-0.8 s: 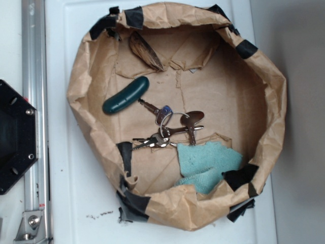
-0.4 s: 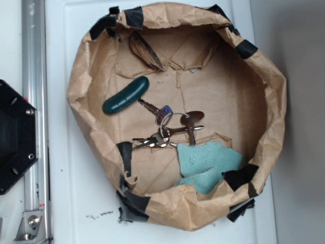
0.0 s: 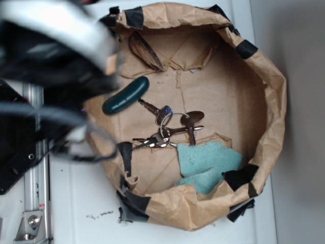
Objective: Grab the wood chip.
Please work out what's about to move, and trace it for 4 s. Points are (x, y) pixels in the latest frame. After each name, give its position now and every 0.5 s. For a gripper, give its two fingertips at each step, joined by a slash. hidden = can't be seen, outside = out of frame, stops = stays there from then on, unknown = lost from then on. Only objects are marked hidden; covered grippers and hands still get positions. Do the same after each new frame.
dark green toy pickle: (126, 95) hidden hidden (126, 95) (127, 95) (128, 97) (133, 100) (138, 98) (141, 95)
black robot gripper: (76, 104)/(79, 64) (121, 102)/(126, 60) (144, 99)/(150, 57) (133, 78)/(146, 43) (131, 70)/(153, 40) (136, 71)/(160, 43) (143, 74)/(166, 47) (148, 71)/(164, 52) (151, 67)/(160, 56)

